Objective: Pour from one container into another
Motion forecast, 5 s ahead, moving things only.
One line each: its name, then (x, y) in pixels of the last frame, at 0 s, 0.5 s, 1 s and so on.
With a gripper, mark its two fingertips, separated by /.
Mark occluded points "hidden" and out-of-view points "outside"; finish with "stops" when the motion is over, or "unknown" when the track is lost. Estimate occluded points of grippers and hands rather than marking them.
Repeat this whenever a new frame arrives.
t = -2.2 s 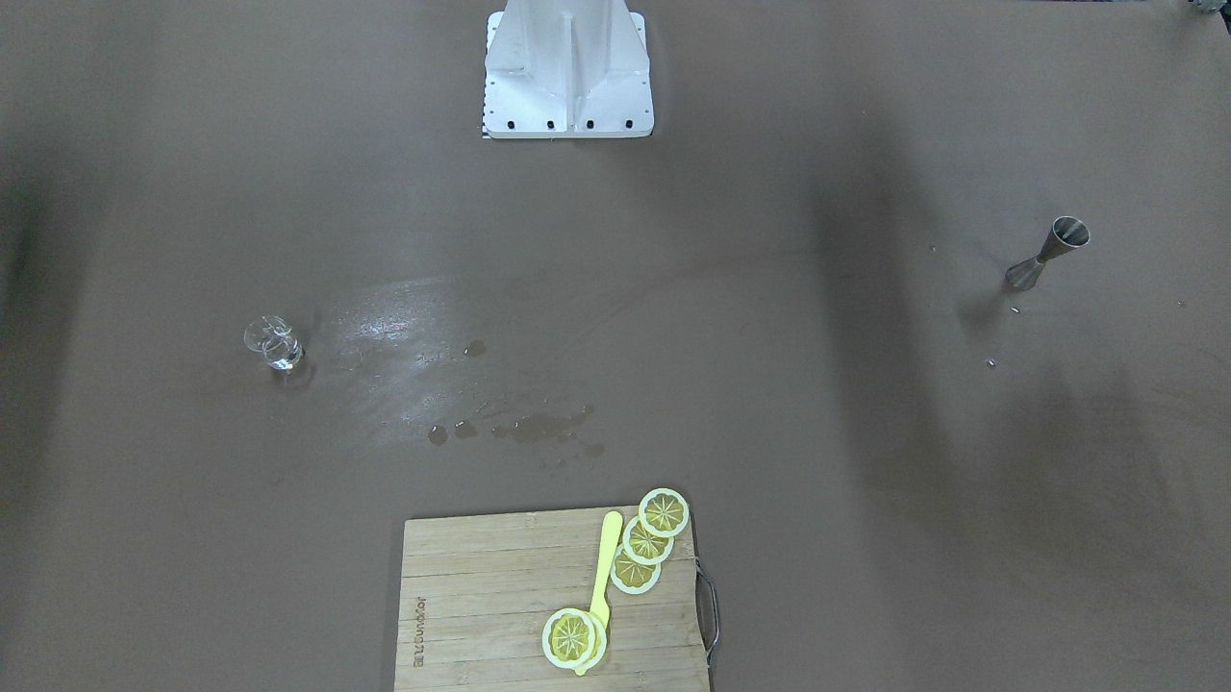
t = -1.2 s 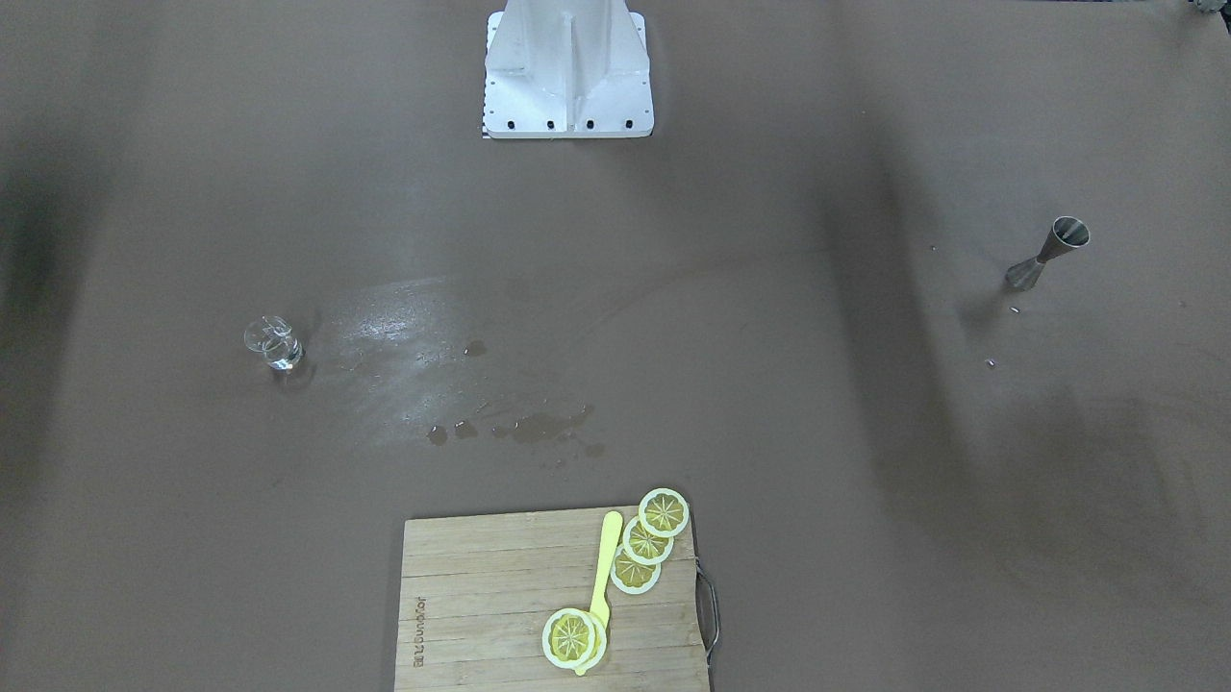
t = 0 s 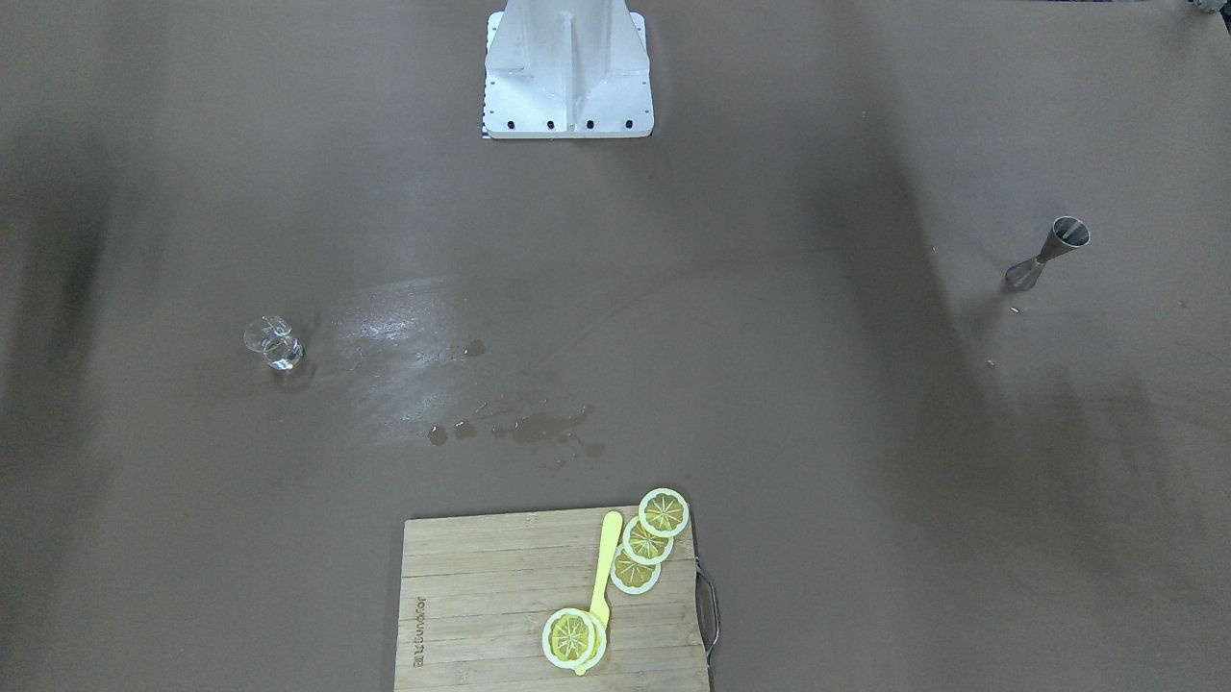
robot's left gripper: outside outside outside outside outside outside outside outside outside outside outside/(1224, 277)
robot's right gripper: outside (65, 302)/(9, 374) (123, 292)/(79, 361) (185, 289)/(152, 354) (205, 298)/(180, 360) (222, 298)/(201, 358) (234, 320)/(212, 381) (247, 325)/(227, 386) (267, 320)/(250, 381) (277, 317)/(262, 378) (285, 318)/(272, 374)

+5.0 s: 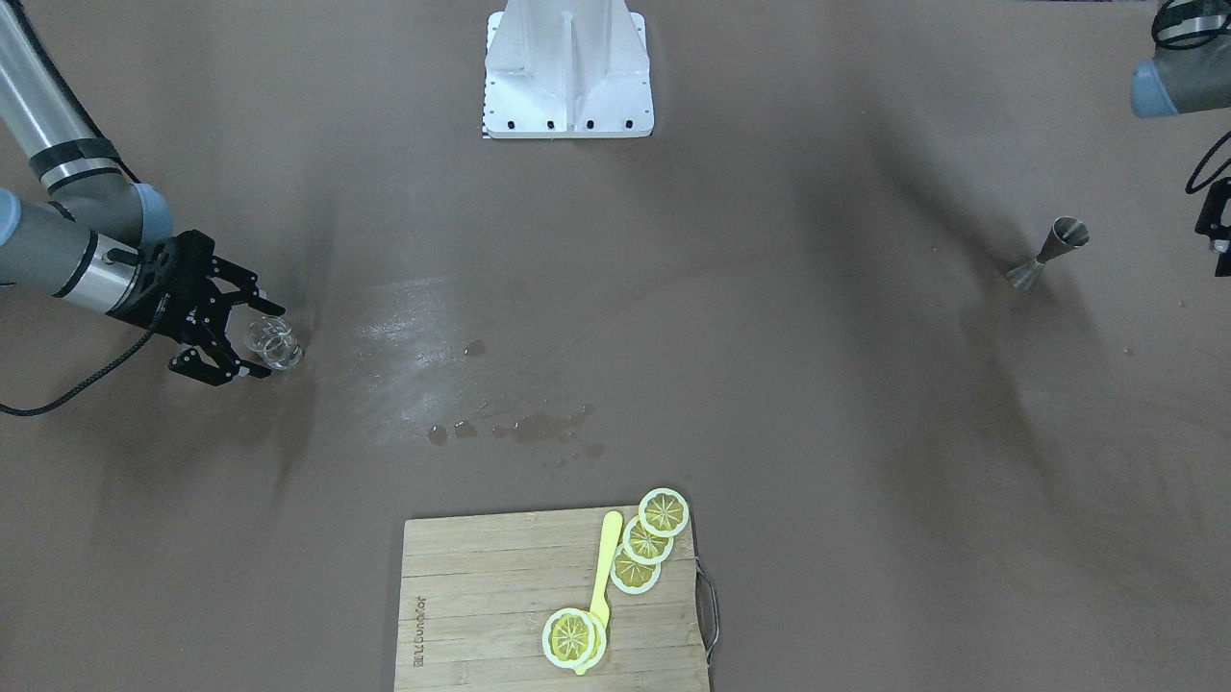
small clear glass cup: (273, 342) (273, 343) (273, 343) (273, 344) (248, 352) (222, 359) (205, 365) (199, 365) (198, 361) (212, 345) (221, 334)
robot's left gripper: outside/(1227, 279) outside/(1174, 247) (1228, 233)/(1147, 225) (1170, 219)/(1098, 209) (1151, 209)/(1080, 203) (1144, 199)/(1070, 198) (1134, 207)/(1066, 205) (1112, 213)/(1046, 211) (1098, 223)/(1035, 223) (1095, 229)/(1033, 229) (1080, 234)/(1019, 233)
robot's right gripper: (285, 317)/(272, 374) (292, 323)/(282, 371) (287, 326)/(276, 372) (285, 332)/(276, 371) (273, 341)/(264, 373) (237, 350)/(224, 385) (221, 350)/(204, 387) (208, 350)/(190, 389) (221, 340)/(203, 384) (239, 319)/(221, 363) (240, 318)/(222, 362)

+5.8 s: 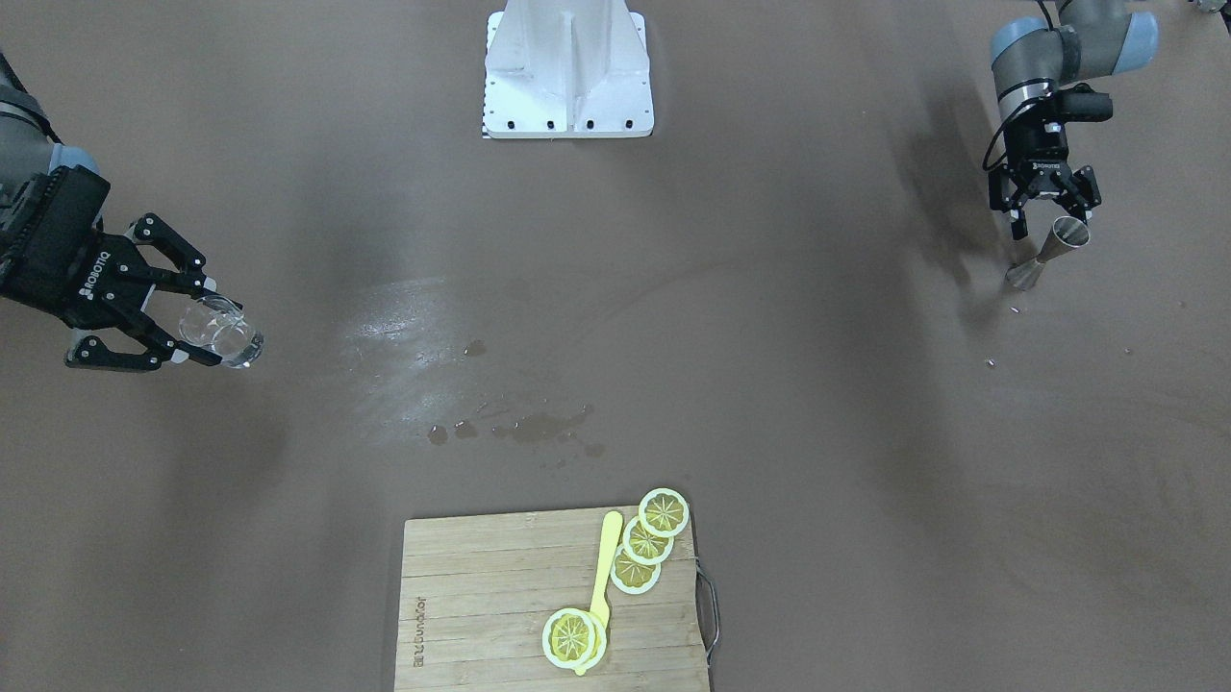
small clear glass cup: (221, 333) (225, 333) (229, 333) (232, 333) (233, 335) (236, 336) (242, 335) (247, 335) (248, 335) (249, 336) (261, 320)
steel double jigger: (1046, 254) (1046, 254) (1046, 254) (1046, 254) (1046, 254) (1047, 254) (1049, 254) (1039, 255) (1010, 259) (981, 262) (921, 282)
robot's left gripper: (1079, 240)/(1022, 240) (1070, 246)/(1014, 249) (1066, 253)/(1030, 256) (1065, 255)/(1032, 258) (1068, 256)/(1031, 259) (1067, 259)/(1032, 263) (1063, 261)/(1032, 264) (1059, 265)/(1040, 267) (1054, 266)/(1041, 268) (1010, 270)/(996, 272) (923, 286)/(908, 288)
robot's right gripper: (241, 316)/(223, 360) (244, 316)/(226, 360) (249, 317)/(232, 360) (253, 318)/(236, 361) (253, 319)/(236, 362) (258, 321)/(241, 364) (264, 319)/(247, 362) (267, 320)/(249, 363) (274, 323)/(257, 366) (269, 325)/(251, 367) (270, 311)/(251, 354)

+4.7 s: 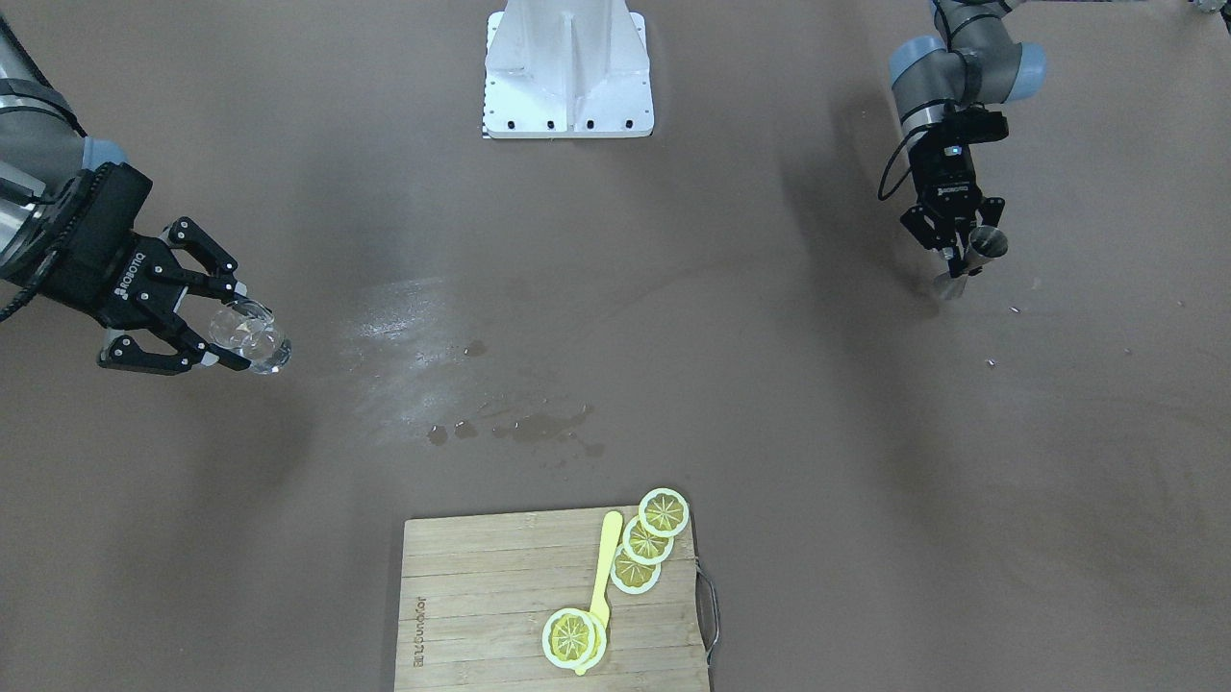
small clear glass cup: (250, 336) (268, 310) (290, 284) (323, 265) (359, 256) (357, 261) (349, 267) (340, 277) (344, 298) (362, 329) (404, 364)
steel double jigger: (969, 263) (890, 294) (809, 337) (749, 372) (705, 390) (644, 386) (591, 380) (559, 376) (551, 380) (553, 387) (558, 392)
robot's left gripper: (976, 276)/(961, 278) (896, 300)/(880, 301) (814, 357)/(797, 358) (758, 401)/(740, 402) (723, 410)/(705, 410) (657, 406)/(639, 406) (611, 400)/(594, 399) (571, 395)/(552, 394) (567, 401)/(548, 400) (569, 409)/(551, 408) (573, 413)/(555, 412)
robot's right gripper: (269, 322)/(251, 365) (280, 299)/(260, 342) (306, 266)/(287, 309) (340, 250)/(324, 292) (378, 243)/(366, 284) (382, 247)/(373, 288) (359, 251)/(347, 293) (359, 261)/(346, 304) (356, 279)/(341, 324) (373, 313)/(360, 360) (411, 348)/(404, 396)

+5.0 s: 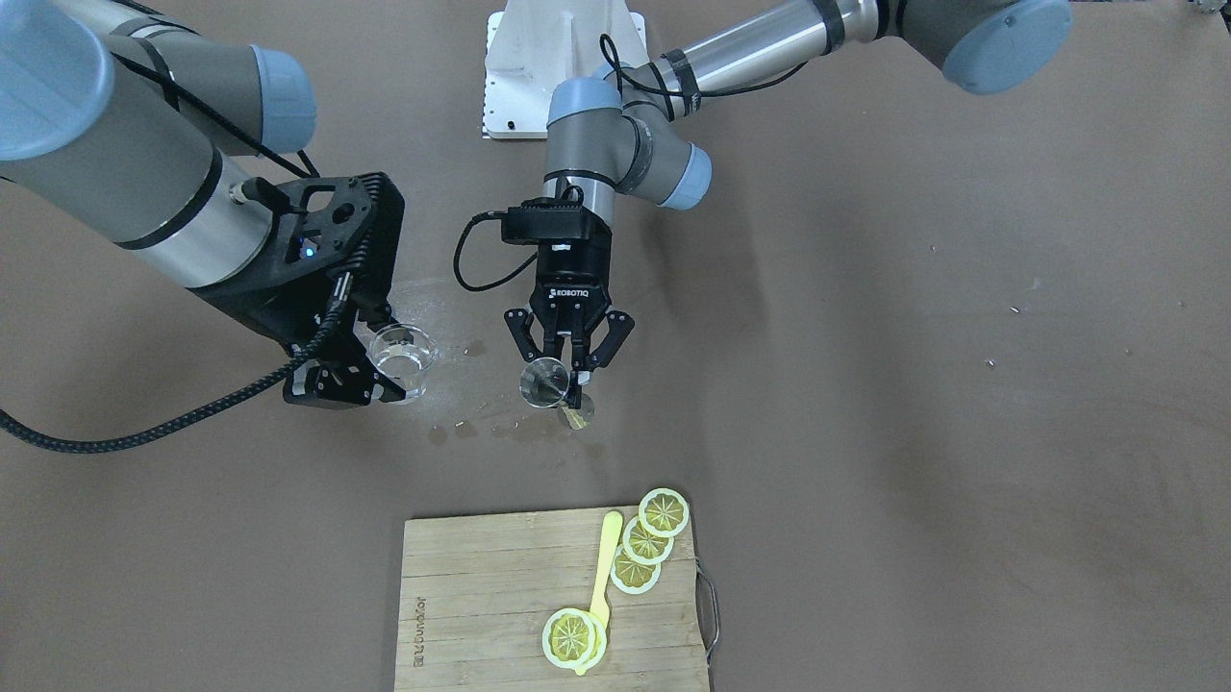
small clear glass cup: (402, 363) (435, 370) (466, 377) (477, 380) (496, 371) (503, 372) (502, 380) stops
robot's right gripper: (408, 347)/(401, 395) (453, 357)/(450, 405) (464, 364)/(462, 412) (470, 366)/(468, 415) (480, 355)/(482, 402) (487, 353)/(491, 399) (486, 360)/(491, 407) (491, 367)/(498, 415) (509, 366)/(517, 414) stops

